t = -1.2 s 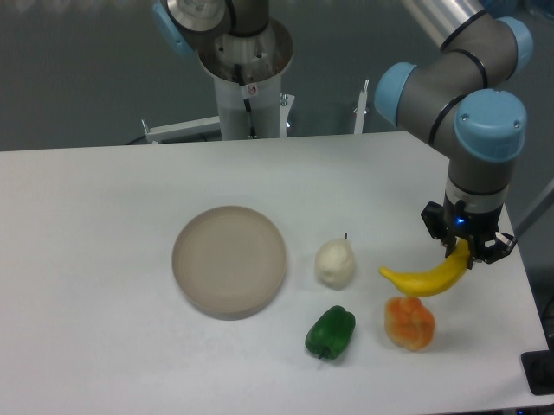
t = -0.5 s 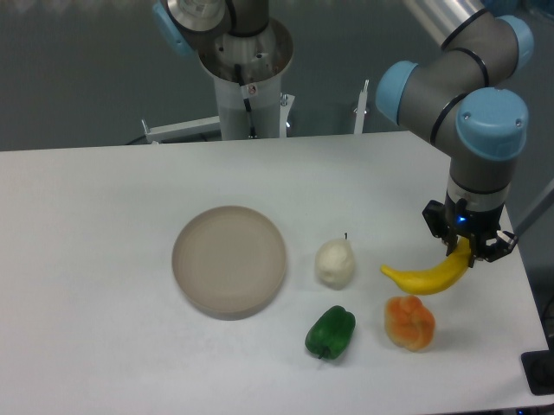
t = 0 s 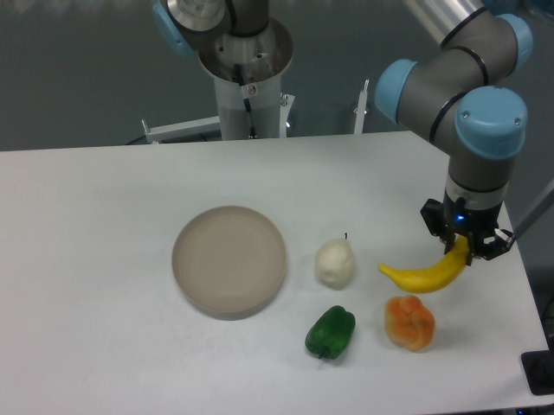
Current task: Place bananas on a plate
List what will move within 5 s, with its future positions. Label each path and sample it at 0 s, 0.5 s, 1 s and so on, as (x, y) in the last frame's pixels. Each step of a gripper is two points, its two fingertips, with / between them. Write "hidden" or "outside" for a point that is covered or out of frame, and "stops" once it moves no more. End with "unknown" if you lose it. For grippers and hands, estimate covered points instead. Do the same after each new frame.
yellow banana: (436, 272) (389, 262) (320, 258) (267, 270) (248, 281) (241, 276) stops
gripper: (469, 261)/(451, 252) (424, 244)/(405, 238) (341, 220)/(323, 215) (285, 254)/(267, 252) (272, 255)/(256, 253) (264, 252)/(248, 248) (262, 249)/(247, 245) (261, 252)/(246, 248) (259, 255)/(244, 251) (261, 257)/(244, 253) (275, 260)/(232, 249)

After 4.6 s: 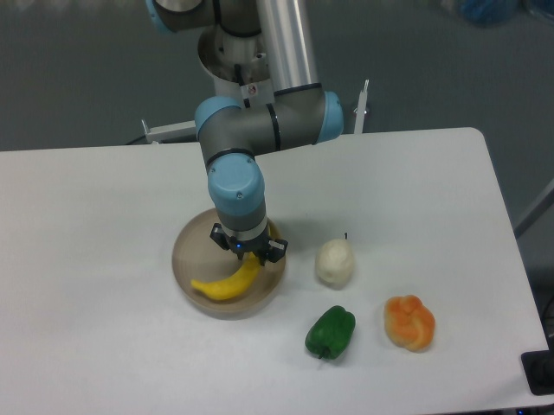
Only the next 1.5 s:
gripper: (263, 259)/(242, 253) (279, 261)/(235, 250) (337, 257)/(288, 251) (408, 244)/(358, 234)

